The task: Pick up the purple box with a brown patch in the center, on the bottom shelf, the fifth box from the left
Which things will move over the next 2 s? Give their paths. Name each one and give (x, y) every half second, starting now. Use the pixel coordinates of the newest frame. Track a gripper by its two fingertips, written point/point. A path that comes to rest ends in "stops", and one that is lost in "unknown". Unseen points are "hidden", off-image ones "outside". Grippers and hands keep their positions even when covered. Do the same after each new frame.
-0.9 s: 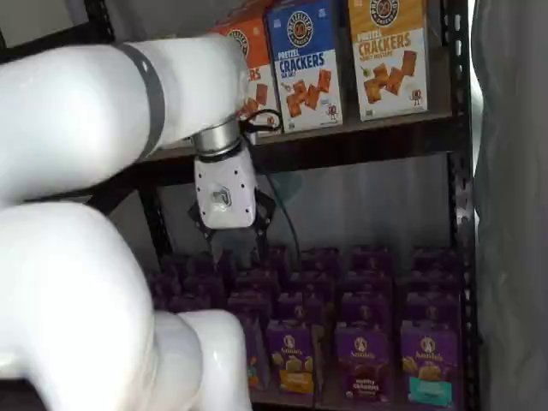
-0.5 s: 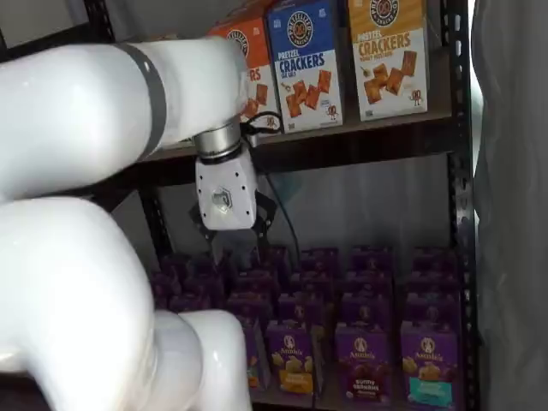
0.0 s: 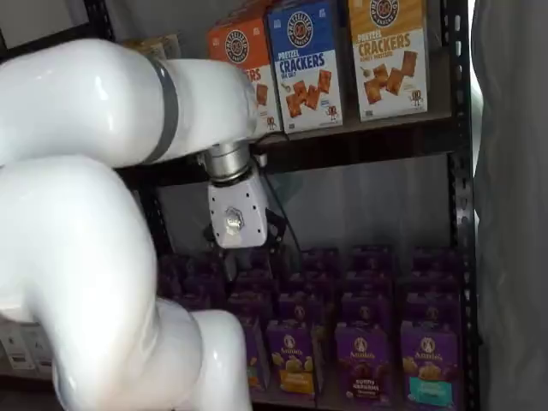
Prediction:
gripper: (234, 273)/(275, 270) (248, 287)/(287, 288) (267, 302)/(305, 303) (291, 325)/(327, 325) (304, 339)/(339, 339)

